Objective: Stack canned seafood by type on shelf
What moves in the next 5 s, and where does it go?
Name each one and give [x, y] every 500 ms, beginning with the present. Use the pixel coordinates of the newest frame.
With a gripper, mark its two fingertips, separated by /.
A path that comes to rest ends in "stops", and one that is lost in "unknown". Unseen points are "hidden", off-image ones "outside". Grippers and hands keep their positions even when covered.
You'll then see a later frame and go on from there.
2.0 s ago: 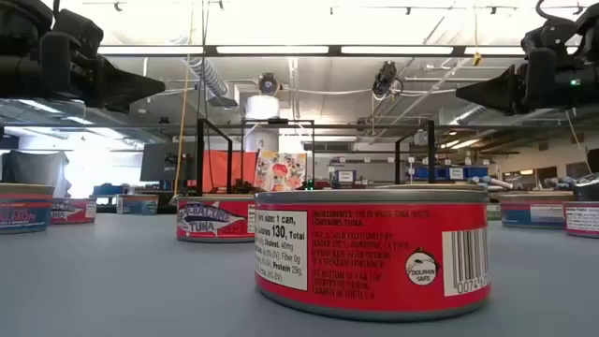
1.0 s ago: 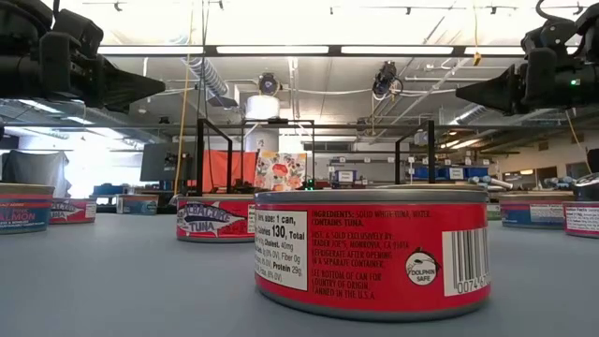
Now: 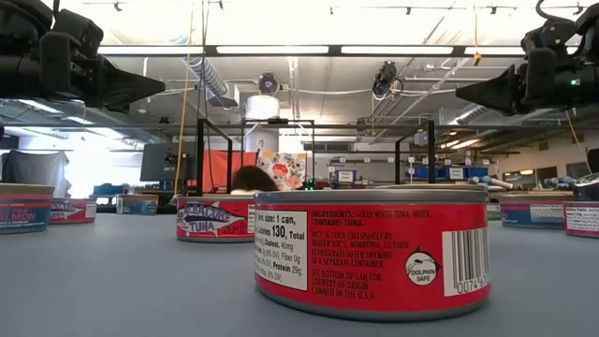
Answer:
robot's left gripper: [164, 87]/[163, 87] [164, 85]/[164, 85] [159, 48]/[159, 47] [157, 43]/[157, 42] [162, 50]/[162, 49] [165, 78]/[164, 77] [177, 100]/[177, 100] [179, 91]/[178, 91] [182, 88]/[181, 88] [179, 110]/[179, 109] [197, 78]/[197, 77]

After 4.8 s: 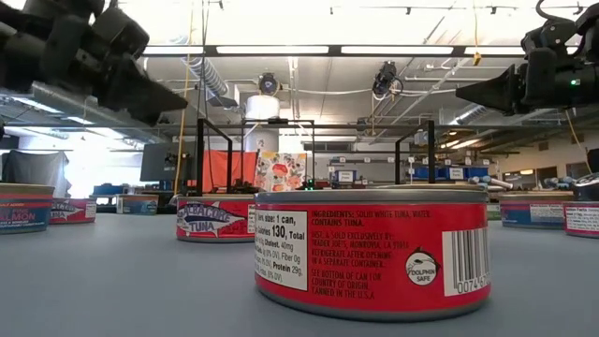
robot's left gripper: [186, 100]/[186, 100] [206, 76]/[205, 75] [203, 110]/[202, 110] [230, 108]/[230, 107] [294, 85]/[293, 84] [323, 76]/[322, 75] [320, 73]/[320, 72] [333, 89]/[334, 83] [375, 154]/[380, 143] [384, 175]/[389, 167] [383, 195]/[389, 188]

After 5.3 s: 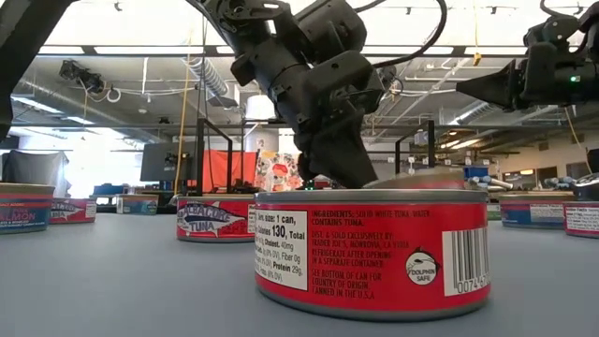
pink-labeled seafood can: [418, 198] [343, 193] [325, 191] [326, 191] [326, 191] [326, 191] [325, 191] [325, 191] [326, 188] [366, 112] [372, 130]
robot's left gripper: [371, 202]/[374, 198] [359, 211]/[359, 211] [348, 174]/[349, 173] [321, 100]/[320, 94] [324, 110]/[325, 91] [324, 134]/[327, 120] [323, 152]/[323, 144] [325, 171]/[321, 169] [330, 158]/[327, 157] [362, 93]/[369, 101] [369, 118]/[377, 129]

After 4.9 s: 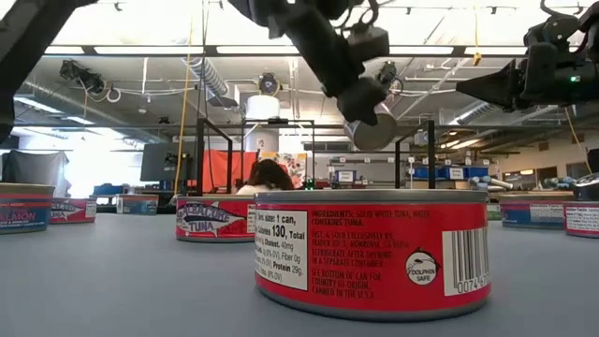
pink-labeled seafood can: [370, 125] [379, 147] [373, 166] [374, 168] [377, 173] [379, 183] stops
robot's left gripper: [366, 112]/[374, 123] [377, 133]/[384, 146] [370, 153]/[375, 166] [370, 157]/[377, 169] [372, 163]/[379, 176] [376, 153]/[386, 171] [380, 164]/[388, 172] [388, 170]/[388, 170] [384, 174]/[384, 175] [381, 180]/[381, 180] [377, 178]/[377, 179]

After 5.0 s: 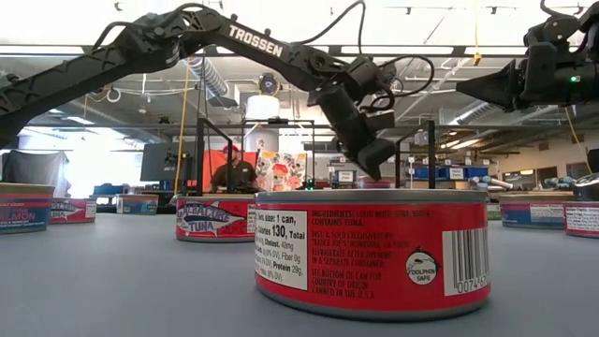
pink-labeled seafood can: [376, 185] [375, 185] [375, 185] [380, 185] [385, 185] [388, 185] [388, 185] [388, 185] [383, 185] [377, 185] [377, 185]
black metal shelf: [315, 171] [315, 171] [315, 171] [322, 171] [328, 170] [332, 169] [332, 169] [332, 169] [325, 170] stops
robot's left gripper: [377, 178]/[377, 179] [387, 153]/[387, 153] [416, 145]/[416, 145] [441, 130]/[441, 130] [433, 113]/[433, 113] [360, 82]/[360, 82] [306, 88]/[306, 88] [275, 103]/[275, 103] [256, 137]/[256, 137] [252, 142]/[252, 142] [260, 132]/[260, 132]
robot's right gripper: [455, 88]/[455, 89] [455, 88]/[455, 89] [455, 88]/[455, 89] [455, 88]/[455, 89] [455, 88]/[455, 88] [456, 85]/[456, 86] [456, 83]/[456, 84] [451, 123]/[451, 124] [439, 145]/[440, 145] [432, 151]/[432, 151] [424, 114]/[424, 114]

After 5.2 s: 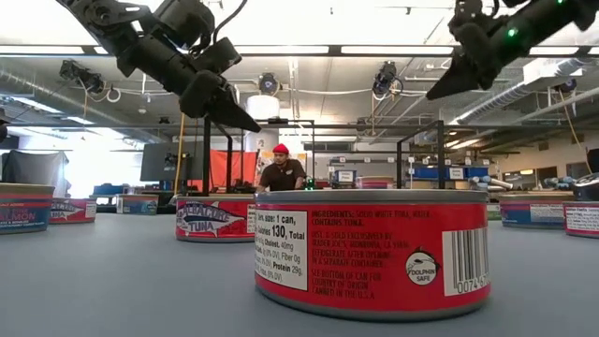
robot's left gripper: [259, 133]/[259, 133] [250, 136]/[250, 136] [240, 97]/[240, 97] [233, 111]/[233, 111] [238, 98]/[238, 98] stops
robot's right gripper: [429, 98]/[429, 98] [430, 106]/[430, 106] [429, 110]/[429, 110] [440, 151]/[440, 151] [437, 159]/[437, 159] [466, 157]/[466, 157] [504, 166]/[504, 166] [487, 175]/[487, 175] [487, 195]/[487, 195] [486, 201]/[486, 201] [499, 207]/[500, 207]

